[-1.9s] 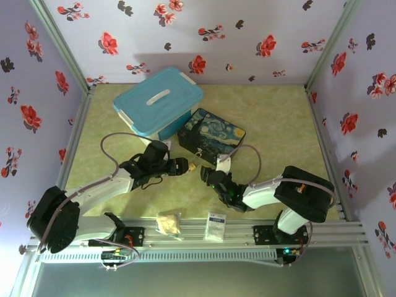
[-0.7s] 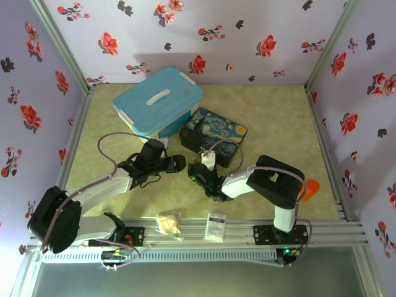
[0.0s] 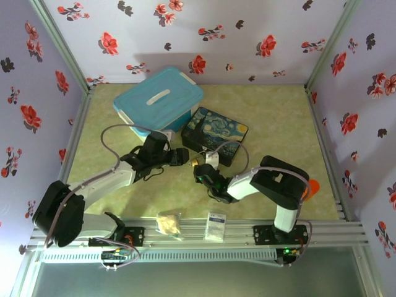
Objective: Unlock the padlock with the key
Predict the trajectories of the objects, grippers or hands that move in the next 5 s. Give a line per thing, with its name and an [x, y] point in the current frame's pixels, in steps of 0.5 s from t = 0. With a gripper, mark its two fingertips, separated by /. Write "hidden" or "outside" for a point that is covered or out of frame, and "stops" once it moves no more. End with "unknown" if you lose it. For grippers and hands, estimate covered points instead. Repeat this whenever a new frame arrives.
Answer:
Starry Night box: [215, 136] [215, 136] [215, 136] [223, 140] [224, 141] [225, 142] [226, 142] stops
brass padlock: [197, 160] [197, 160] [197, 160] [206, 160] [209, 161] [211, 161] [213, 161] [216, 164] [217, 167] stops
small metal key: [190, 165] [190, 165] [190, 165] [199, 161] hidden hidden hidden hidden hidden hidden hidden
robot's left gripper: [174, 154]/[187, 154] [179, 138]/[196, 138] [181, 132]/[198, 133] [191, 141]/[203, 143] [194, 152]/[202, 154] [206, 167]/[215, 172] [210, 163]/[220, 168] [215, 170]/[223, 173] [214, 167]/[223, 170] [195, 163]/[206, 163] [195, 163]/[206, 164]
robot's right gripper: [198, 166]/[202, 166] [210, 172]/[216, 172] [213, 172]/[219, 172] [219, 172]/[227, 173] [228, 170]/[239, 172] [233, 168]/[244, 171] [236, 169]/[247, 172] [239, 171]/[249, 173] [236, 173]/[249, 177] [212, 167]/[226, 170] [212, 166]/[225, 169]

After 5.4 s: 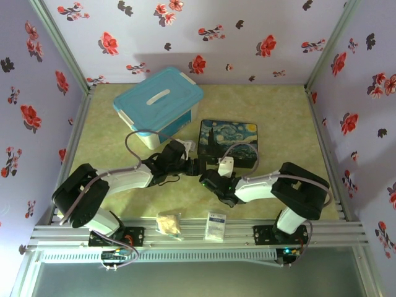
brass padlock: [217, 170] [224, 172] [225, 172] [225, 172] [228, 173] [231, 173] [232, 173] [233, 173] [235, 174] [235, 173] [234, 169]
robot's left gripper: [195, 164]/[206, 165] [195, 165]/[206, 166] [196, 163]/[207, 164] [197, 162]/[207, 163] [197, 162]/[208, 163] [197, 162]/[208, 163] [198, 160]/[208, 161] [198, 160]/[208, 161] [198, 157]/[209, 158] [209, 137]/[222, 141] [212, 144]/[223, 151]
robot's right gripper: [215, 171]/[227, 172] [224, 179]/[237, 180] [226, 174]/[241, 177] [219, 171]/[232, 173] [225, 177]/[234, 177] [230, 178]/[243, 180] [233, 175]/[242, 179] [232, 177]/[240, 179] [234, 178]/[236, 179] [233, 177]/[235, 178] [226, 168]/[227, 169]

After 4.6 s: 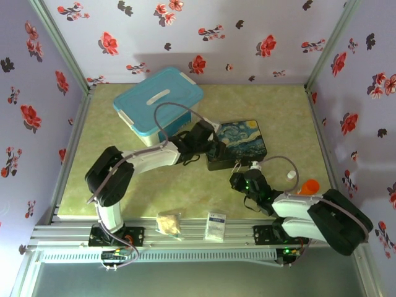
Starry Night box: [235, 145] [233, 143] [232, 140] [227, 137] [228, 137] [228, 138] [226, 137] [225, 137] [224, 137] [223, 138] [221, 137]
brass padlock: [235, 173] [234, 169] [232, 165] [234, 160] [238, 159] [243, 158] [244, 157] [244, 156] [245, 155] [248, 155] [249, 162]
small metal key: hidden hidden [226, 173] [227, 168] [233, 166] [238, 166] [239, 164] [239, 163] [240, 162] [244, 162] [244, 169]
robot's left gripper: [210, 142]/[222, 147] [212, 144]/[222, 150] [212, 145]/[220, 150] [211, 145]/[219, 150] [213, 147]/[220, 153] [214, 147]/[221, 153] [214, 148]/[221, 153] [215, 148]/[221, 154] [215, 149]/[221, 154] [215, 148]/[221, 154] [206, 146]/[214, 152]
robot's right gripper: [233, 176]/[234, 176] [226, 167]/[227, 169] [229, 166]/[230, 167] [230, 161]/[231, 162] [238, 159]/[240, 160] [241, 159]/[242, 160] [240, 157]/[241, 159] [242, 158]/[243, 159] [243, 155]/[244, 156] [248, 149]/[249, 151] [244, 164]/[245, 166]

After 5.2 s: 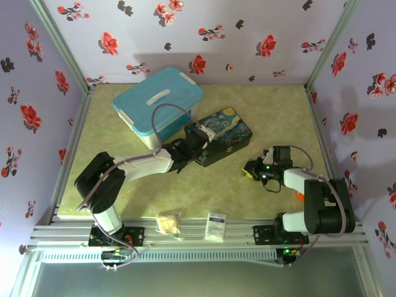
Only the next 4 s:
brass padlock: [248, 169] [252, 175] stops
small metal key: [243, 175] [249, 181] [252, 182] stops
robot's left gripper: [199, 144]/[207, 150] [193, 143]/[203, 149] [183, 138]/[196, 145] [172, 140]/[189, 147] [153, 147]/[175, 152] [120, 148]/[144, 146] [99, 148]/[122, 144] [103, 142]/[125, 138] unknown
robot's right gripper: [243, 169]/[245, 170] [249, 176]/[251, 177] [251, 174]/[256, 177] [255, 173]/[262, 175] [250, 151]/[271, 156] [267, 152]/[290, 155] [269, 141]/[290, 145] [269, 137]/[290, 142] unknown

